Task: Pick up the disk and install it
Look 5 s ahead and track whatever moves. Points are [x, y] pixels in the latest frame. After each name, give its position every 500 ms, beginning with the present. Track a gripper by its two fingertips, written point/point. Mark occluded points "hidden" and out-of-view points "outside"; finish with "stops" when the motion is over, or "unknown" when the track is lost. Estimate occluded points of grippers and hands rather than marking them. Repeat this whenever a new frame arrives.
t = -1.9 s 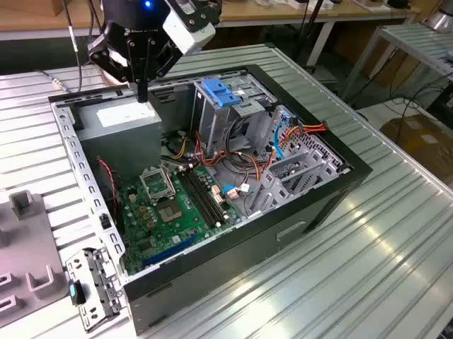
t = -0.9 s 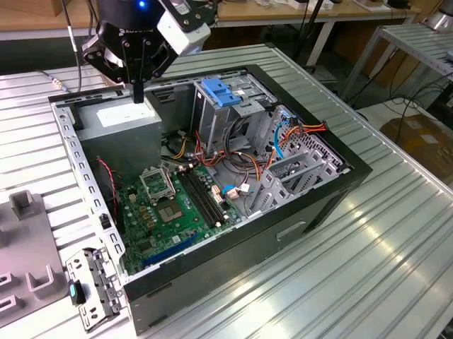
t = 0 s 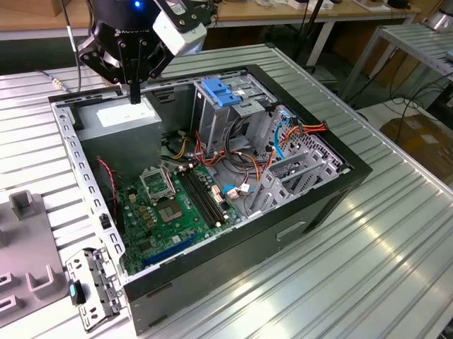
gripper: [137, 102]/[137, 102] [136, 102]/[135, 102] [135, 102]/[134, 102] [133, 103]/[133, 103] [132, 103]/[131, 103] [130, 103]/[130, 103] [128, 104]/[128, 104] [126, 104]/[126, 104] [124, 105]/[123, 105] [120, 105]/[120, 106] [114, 106]/[113, 106]

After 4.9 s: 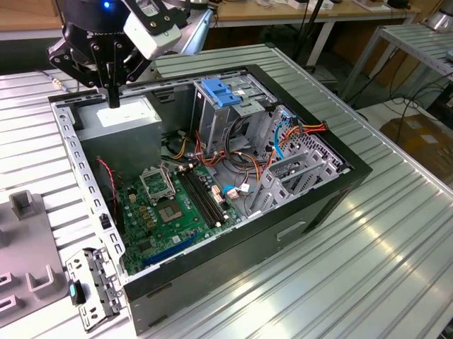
gripper: [116, 106]/[115, 106] [107, 105]/[107, 105] [97, 106]/[97, 106] [89, 108]/[89, 108] [83, 109]/[82, 109] [78, 110]/[77, 110] [71, 112]/[71, 112] [64, 113]/[64, 113] [58, 114]/[57, 114] [51, 116]/[50, 116] [44, 117]/[44, 117]

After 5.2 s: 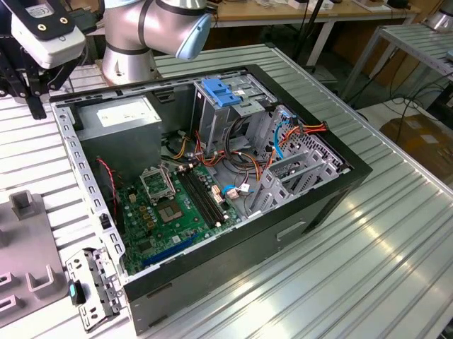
gripper: [42, 117]/[42, 117] [36, 119]/[36, 119] [30, 120]/[30, 120] [21, 122]/[20, 122] [18, 122]/[17, 122] [18, 122]/[17, 122] [18, 122]/[17, 122] [13, 123]/[13, 123] [7, 124]/[6, 124] stops

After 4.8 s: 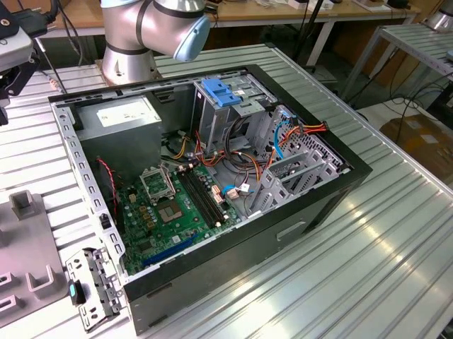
gripper: [5, 124]/[4, 124] [5, 124]/[4, 124] [2, 124]/[1, 125] outside outside outside outside outside outside outside outside

